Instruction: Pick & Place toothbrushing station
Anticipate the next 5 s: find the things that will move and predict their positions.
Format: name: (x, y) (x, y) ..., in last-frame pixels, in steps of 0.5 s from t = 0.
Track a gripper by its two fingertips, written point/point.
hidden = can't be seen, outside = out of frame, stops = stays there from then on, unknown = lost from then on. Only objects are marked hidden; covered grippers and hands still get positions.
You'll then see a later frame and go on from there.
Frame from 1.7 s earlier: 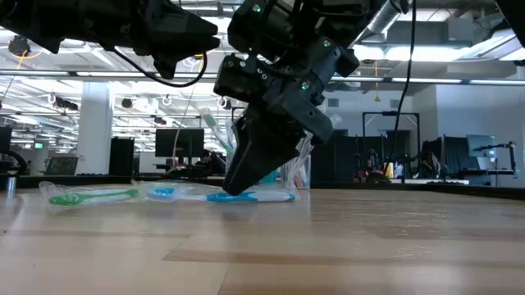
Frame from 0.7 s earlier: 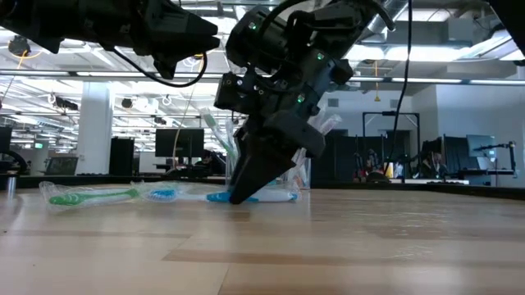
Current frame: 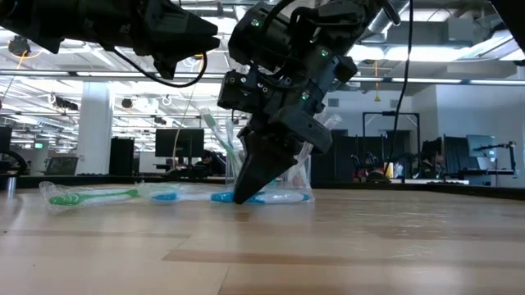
wrapped blue toothbrush: (231, 197) (254, 132) (283, 84) (281, 34) (277, 20) (276, 19) (276, 18) (277, 16) (276, 20) (276, 21) (270, 23)
robot's left gripper: (220, 43)/(218, 33) (220, 42)/(218, 32) (220, 42)/(219, 32) (224, 31)/(224, 21) (229, 17)/(230, 2) (253, 20)/(258, 1) (254, 4)/outside outside outside outside outside
robot's right gripper: (237, 200)/(237, 199) (249, 134)/(249, 134) (279, 87)/(279, 87) (274, 36)/(274, 36) (272, 18)/(272, 18) (272, 16)/(272, 17) (272, 16)/(272, 16) (271, 12)/(271, 12) (270, 19)/(270, 19) (270, 18)/(269, 20) (270, 21)/(270, 24)

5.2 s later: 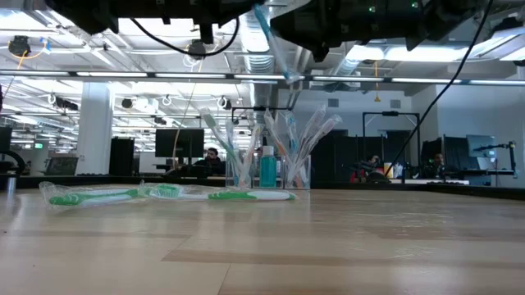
wrapped blue toothbrush: (265, 25) (249, 59) (243, 91) (239, 120) (239, 131) (242, 138) (241, 141) stops
robot's left gripper: outside (251, 38)/(252, 38) (244, 74)/(245, 74) (242, 100)/(242, 100) (243, 113)/(244, 113) (248, 124)/(249, 124) (247, 129)/(247, 129) (246, 129)/(248, 129) (247, 126)/(249, 125) (247, 123)/(251, 122) (245, 124)/(253, 121)
robot's right gripper: (270, 26)/(270, 31) (270, 33)/(270, 39) (270, 38)/(271, 44) (271, 47)/(272, 51) (271, 49)/(272, 53) (271, 50)/(272, 54) (271, 50)/(272, 54) (272, 53)/(273, 57) (272, 54)/(273, 58) stops

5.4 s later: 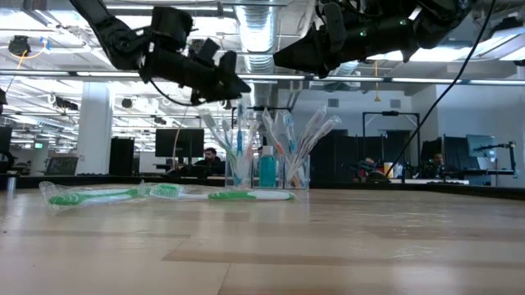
robot's left gripper: (242, 96)/(250, 90) (233, 76)/(240, 69) (232, 79)/(236, 69) (217, 81)/(216, 65) (183, 121)/(184, 106) (172, 174)/(175, 168) (169, 175)/(170, 169) (168, 173)/(169, 169) (211, 154)/(215, 147) (258, 174)/(265, 168) (256, 189)/(264, 185)

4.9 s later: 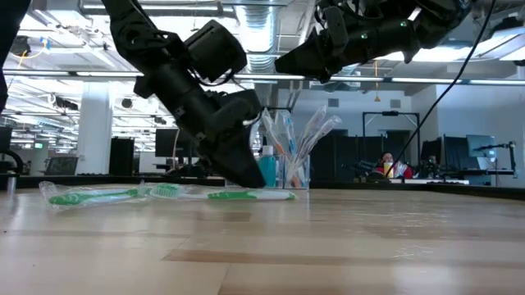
wrapped green and white toothbrush: (223, 194) (223, 194) (221, 193) (227, 160) (234, 126) (240, 93) (241, 79) (241, 64) (241, 53) (243, 55) (245, 52)
wrapped green toothbrush: (97, 196) (97, 196) (102, 194) (104, 194) (106, 194) stops
robot's left gripper: (256, 187)/(264, 183) (255, 198)/(262, 194) (254, 198)/(256, 197) (262, 169)/(262, 169) (269, 115)/(269, 115) (271, 91)/(271, 91) (277, 74)/(277, 73) (278, 57)/(278, 56) (278, 49)/(278, 47) (279, 44)/(279, 42) (278, 50)/(279, 45)
robot's right gripper: (274, 66)/(275, 69) (274, 65)/(275, 69) (274, 65)/(275, 69) (273, 53)/(273, 56) (272, 14)/(270, 15) (284, 12)/(283, 9) (262, 30)/(262, 21) (237, 54)/(236, 42) (235, 61)/(235, 49) (223, 64)/(223, 53) (218, 60)/(218, 59)

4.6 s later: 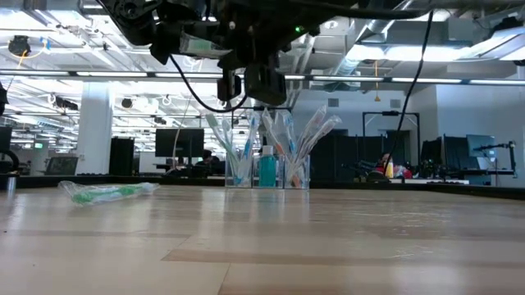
wrapped green and white toothbrush: (243, 55) (246, 51) (271, 37) (295, 24) (309, 20) (305, 28) (311, 39) (315, 56) (302, 85) (294, 107) (293, 120)
robot's left gripper: (279, 45)/(279, 43) (280, 47)/(280, 39) (276, 26)/(275, 15) (256, 13)/(255, 3) (231, 43)/(231, 34) (231, 38)/(230, 29) stops
robot's right gripper: (221, 67)/(220, 57) (219, 62)/(219, 61) (223, 50)/(223, 50) (258, 26)/(258, 26) (288, 1)/(288, 1) (282, 1)/(282, 2) (293, 12)/(293, 12) (311, 36)/(311, 36) (293, 65)/(293, 66) (284, 83)/(284, 84) (280, 100)/(280, 100)

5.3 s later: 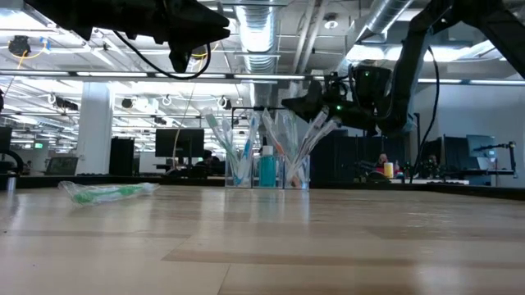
wrapped green and white toothbrush: (293, 125) (293, 131) (292, 137) (292, 138) (292, 138) (292, 140) (294, 144) stops
robot's right gripper: (281, 102)/(281, 102) (280, 109)/(280, 110) (278, 116)/(279, 116) (278, 116)/(279, 117) (278, 110)/(279, 112) (277, 105)/(279, 110) (279, 99)/(281, 106) (282, 92)/(284, 97) (284, 97)/(285, 99) (280, 100)/(280, 100) (279, 104)/(279, 104)

